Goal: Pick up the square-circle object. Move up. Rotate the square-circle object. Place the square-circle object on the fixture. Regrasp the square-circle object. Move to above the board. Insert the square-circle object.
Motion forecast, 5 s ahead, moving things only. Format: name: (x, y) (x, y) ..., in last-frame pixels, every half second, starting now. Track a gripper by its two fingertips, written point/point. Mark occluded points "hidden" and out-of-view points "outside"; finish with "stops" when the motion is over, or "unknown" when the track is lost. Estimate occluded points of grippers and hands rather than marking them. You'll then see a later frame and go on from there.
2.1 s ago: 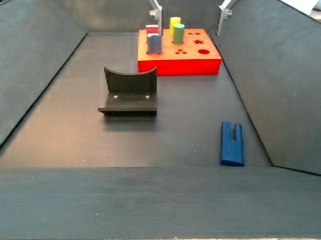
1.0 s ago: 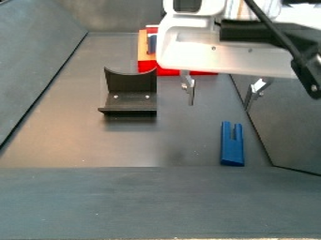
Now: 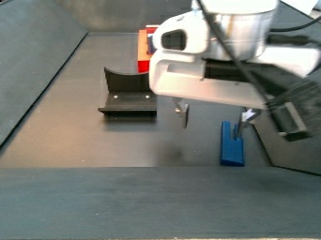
blue two-pronged square-circle block: (232, 144) (232, 144) (232, 144) (232, 144) (230, 143) (228, 142) (227, 140) (228, 133) (227, 119) (209, 90) (206, 75)
gripper: (187, 125)/(233, 133) (182, 132)/(225, 140) (199, 138)/(243, 148) (208, 142)/(251, 151) (216, 144)/(242, 150) (217, 142)/(236, 146) (216, 141)/(235, 145) (217, 133)/(237, 137) (219, 125)/(240, 130) (195, 86)/(214, 91) (195, 76)/(213, 81)

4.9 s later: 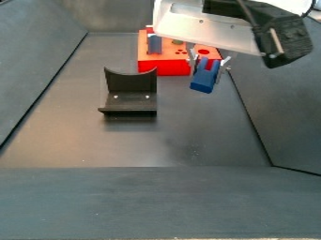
blue two-pronged square-circle block: (206, 75) (206, 75) (208, 76) (210, 77) (211, 77) (210, 79) (211, 80) (211, 81) (210, 81) (208, 87) (206, 100)
gripper: (195, 76)/(213, 80) (196, 75)/(213, 82) (198, 74)/(210, 83) (201, 73)/(208, 84) (204, 73)/(204, 84) (207, 74)/(201, 83) (210, 75)/(198, 82) (212, 77)/(196, 80) (213, 78)/(195, 79) (213, 87)/(195, 87) (210, 100)/(193, 100)

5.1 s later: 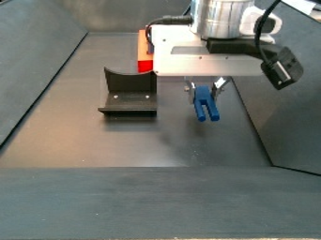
blue two-pronged square-circle block: (206, 103) (204, 110) (203, 115) (202, 117) stops
gripper: (210, 101)/(193, 102) (208, 108)/(192, 108) (207, 112)/(191, 113) (217, 105)/(181, 106) (221, 90)/(182, 90) (223, 79)/(185, 83) (217, 78)/(188, 91) (212, 76)/(194, 94) (206, 74)/(201, 96) (199, 74)/(209, 97) (193, 74)/(216, 96)

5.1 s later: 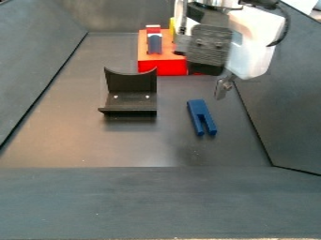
blue two-pronged square-circle block: (202, 117) (202, 117) (202, 117) (202, 117) (202, 117) (202, 117) (202, 117) (202, 113) (204, 100) (206, 85) (210, 66)
gripper: (191, 75)/(217, 96) (187, 77)/(222, 93) (184, 80)/(224, 89) (183, 83)/(224, 86) (184, 91)/(223, 92) (182, 104)/(220, 105) (181, 112)/(217, 113) (190, 112)/(206, 113) (192, 97)/(209, 98) (193, 81)/(211, 82) (196, 63)/(216, 64)

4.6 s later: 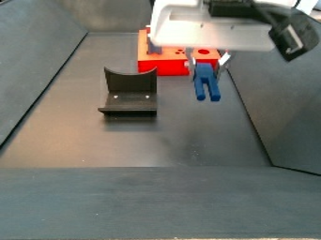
blue two-pronged square-circle block: (206, 82) (211, 62) (208, 42) (186, 36) (164, 35) (149, 32) (136, 28) (129, 25) (130, 33) (131, 59) (131, 81)
gripper: (194, 77)/(212, 78) (197, 59)/(217, 61) (197, 38)/(218, 39) (172, 35)/(192, 36) (152, 34)/(171, 35) (136, 32)/(155, 33) (123, 24)/(143, 26) (119, 22)/(139, 23) (120, 25)/(139, 26) (122, 54)/(139, 54) (122, 80)/(138, 80)

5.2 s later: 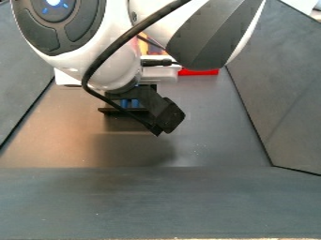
gripper: (115, 82)/(144, 82) (107, 65)/(145, 65) (103, 41)/(144, 40) (104, 12)/(145, 10) (105, 8)/(146, 5) (105, 10)/(146, 6) (104, 10)/(147, 7) (104, 8)/(149, 6) (104, 6)/(149, 4) (107, 19)/(151, 16) (112, 51)/(152, 48)

